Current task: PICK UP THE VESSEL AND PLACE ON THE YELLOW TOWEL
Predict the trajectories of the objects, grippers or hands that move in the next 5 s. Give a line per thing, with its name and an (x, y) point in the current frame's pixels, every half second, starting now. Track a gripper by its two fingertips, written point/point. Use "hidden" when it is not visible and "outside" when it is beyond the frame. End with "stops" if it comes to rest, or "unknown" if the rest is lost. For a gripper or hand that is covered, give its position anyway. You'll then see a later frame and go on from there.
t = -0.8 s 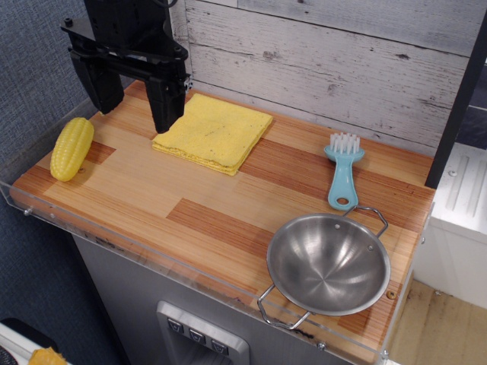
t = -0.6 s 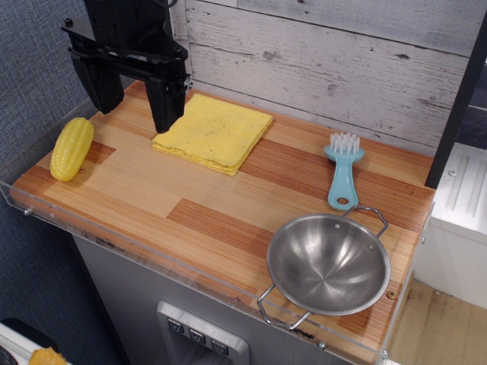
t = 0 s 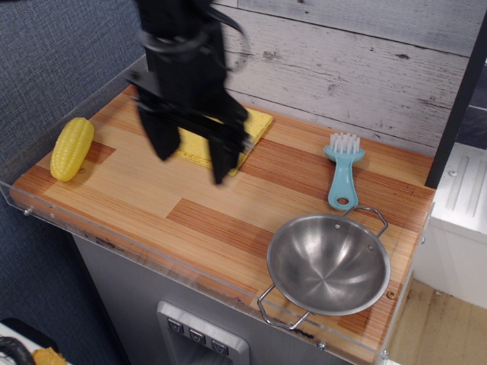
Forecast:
steel two-handled bowl: (328, 265) (328, 265) (328, 265) (326, 264) (319, 263) (315, 226) (283, 174) (244, 124) (217, 104) (213, 116) (212, 119)
black robot gripper: (167, 157)/(220, 182) (228, 203)/(278, 238) (246, 227)/(293, 263) (259, 242)/(285, 263) (263, 238)/(276, 247) (262, 195)/(271, 200) (235, 149)/(243, 153) (201, 107)/(208, 110) (178, 92)/(185, 95) (170, 107)/(180, 110) (163, 115)/(186, 121)

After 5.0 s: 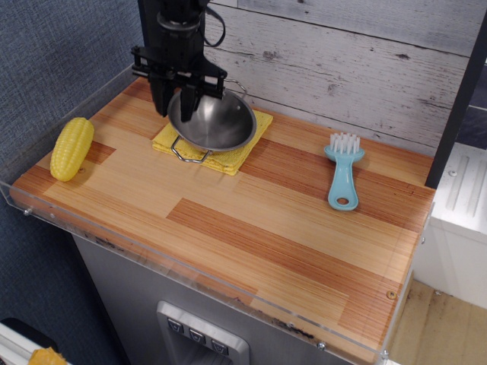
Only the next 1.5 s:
black robot gripper: (163, 115)/(186, 121) (141, 87)/(192, 98) (141, 95)/(197, 107) (140, 101)/(202, 113)

